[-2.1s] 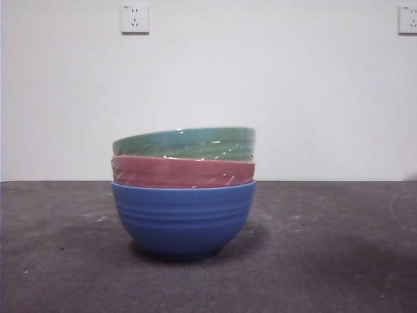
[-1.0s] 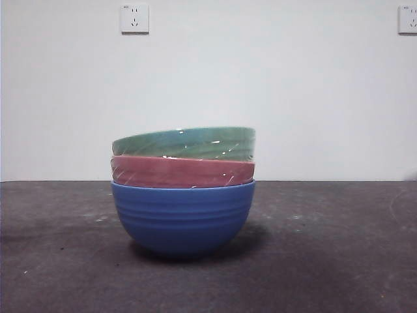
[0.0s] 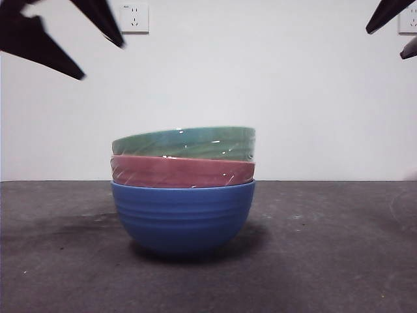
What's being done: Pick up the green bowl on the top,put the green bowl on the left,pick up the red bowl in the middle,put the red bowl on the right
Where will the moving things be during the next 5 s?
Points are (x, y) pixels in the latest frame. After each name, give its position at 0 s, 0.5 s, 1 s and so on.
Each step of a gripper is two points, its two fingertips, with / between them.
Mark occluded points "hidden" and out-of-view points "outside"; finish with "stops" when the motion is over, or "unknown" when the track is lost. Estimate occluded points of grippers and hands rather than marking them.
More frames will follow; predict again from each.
green bowl: (185, 168) (185, 168) (194, 170) (193, 114) (36, 89) (47, 190) (57, 211) stops
red bowl: (182, 194) (183, 194) (192, 195) (192, 195) (193, 195) (193, 195) (194, 195) (194, 195) (194, 195) (199, 159) (262, 105)
blue bowl: (183, 217) (183, 217) (192, 218) (192, 218) (193, 218) (193, 218) (194, 218) (194, 218) (194, 218) (196, 219) (203, 219)
left gripper: (83, 78)/(123, 46) (122, 151)/(163, 144) (138, 148)/(147, 147) (141, 86)/(148, 85) outside (0, 167)/(1, 166) (1, 180)/(12, 178) (0, 82)/(35, 74) outside outside outside
right gripper: (367, 31)/(401, 57) (366, 33)/(399, 57) (366, 33)/(399, 57) (366, 33)/(399, 57) (366, 33)/(399, 57) (364, 31)/(398, 56) (350, 32)/(383, 59) (269, 68)/(301, 93) (242, 168)/(254, 172) (252, 138)/(259, 140) (309, 79)/(316, 81)

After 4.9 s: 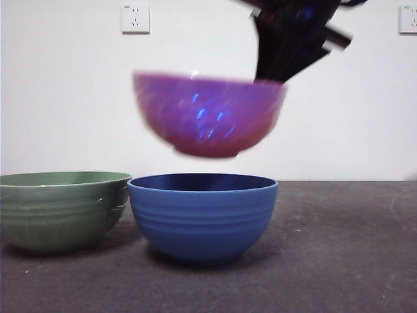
red bowl: (209, 115) (340, 142) (343, 201) (337, 209) stops
right gripper: (259, 93)/(266, 95) (385, 115)/(392, 116) (379, 129)/(387, 131) (355, 24)/(365, 29) (385, 7)/(390, 12) (396, 17)/(399, 24) (398, 24)/(402, 30) (399, 28)/(403, 35) stops

